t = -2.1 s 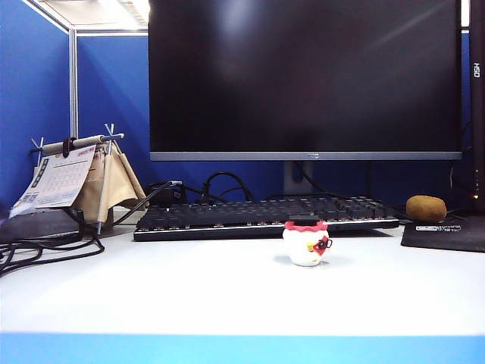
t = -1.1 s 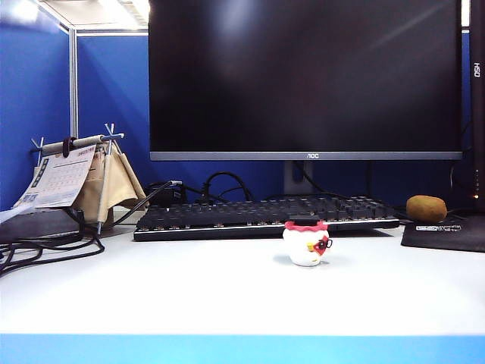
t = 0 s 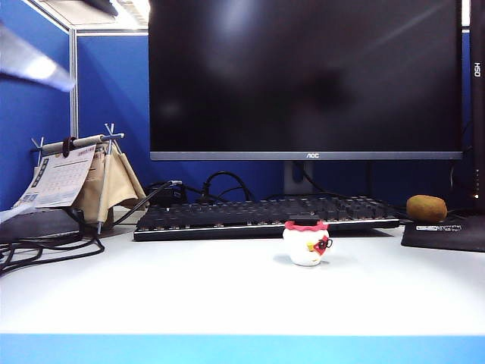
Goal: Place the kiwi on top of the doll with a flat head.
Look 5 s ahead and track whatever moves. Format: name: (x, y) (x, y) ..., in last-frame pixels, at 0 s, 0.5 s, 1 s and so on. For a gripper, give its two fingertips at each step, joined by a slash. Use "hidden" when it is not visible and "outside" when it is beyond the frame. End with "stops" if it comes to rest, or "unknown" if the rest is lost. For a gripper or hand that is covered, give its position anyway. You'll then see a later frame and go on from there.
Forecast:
brown kiwi: (427, 209) (427, 209) (427, 209) (427, 209) (427, 209) (426, 209) (425, 209) (429, 179) (398, 164) (320, 156) (313, 121)
robot's left gripper: (81, 91)/(126, 18) (73, 97)/(118, 23) (74, 95)/(119, 22) (71, 100)/(117, 27) (82, 85)/(126, 10) (82, 84)/(127, 9) (82, 84)/(127, 10) (79, 86)/(125, 16) (82, 87)/(123, 8) (75, 99)/(115, 20) (76, 99)/(114, 27)
robot's right gripper: (478, 16)/outside (444, 84)/(470, 88) (430, 177)/(460, 167) (405, 170)/(435, 155) (406, 202)/(435, 188) (407, 218)/(435, 204) (416, 214)/(434, 205) (416, 185)/(438, 178) (380, 156)/(399, 159) (306, 157)/(322, 169) (289, 131)/(304, 145)

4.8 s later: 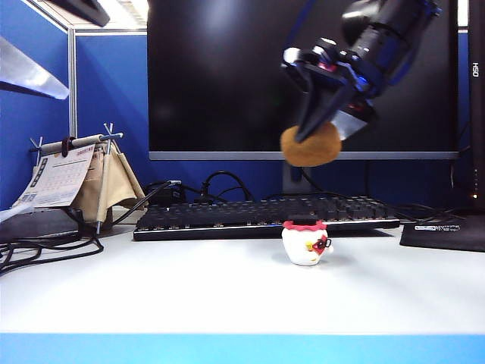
brown kiwi: (311, 144) (317, 85) (324, 109) (325, 156) (315, 193) (310, 193) (308, 193) (307, 196) stops
robot's left gripper: (76, 99)/(115, 24) (77, 98)/(113, 28) (76, 100)/(112, 28) (68, 113)/(103, 40) (66, 115)/(102, 46) (66, 116)/(102, 47) (66, 116)/(102, 47) (66, 116)/(102, 47) (72, 108)/(109, 39) (72, 108)/(109, 39) (74, 95)/(76, 92)
robot's right gripper: (296, 144)/(312, 158) (275, 58)/(287, 83) (310, 67)/(328, 85) (304, 152)/(325, 161) (295, 199)/(316, 203) (290, 195)/(311, 198) (288, 194)/(309, 197) (285, 200)/(310, 203) (284, 203)/(314, 209) (272, 167)/(306, 177) (290, 62)/(309, 74)

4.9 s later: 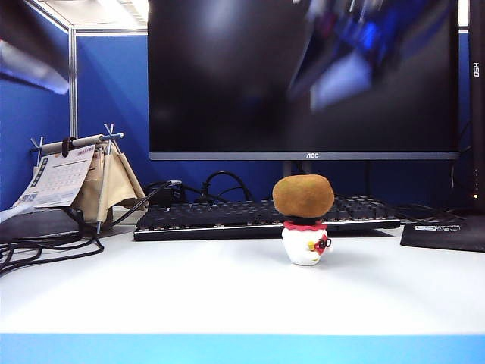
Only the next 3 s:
robot's left gripper: (75, 95)/(84, 82) (66, 66)/(68, 65) (53, 155)/(55, 154) (38, 217)/(41, 217) (70, 205)/(71, 204) (68, 233)/(70, 232) (53, 263)/(55, 262)
robot's right gripper: (286, 82)/(307, 94) (376, 1)/(387, 7) (474, 52)/(482, 56) outside outside outside outside

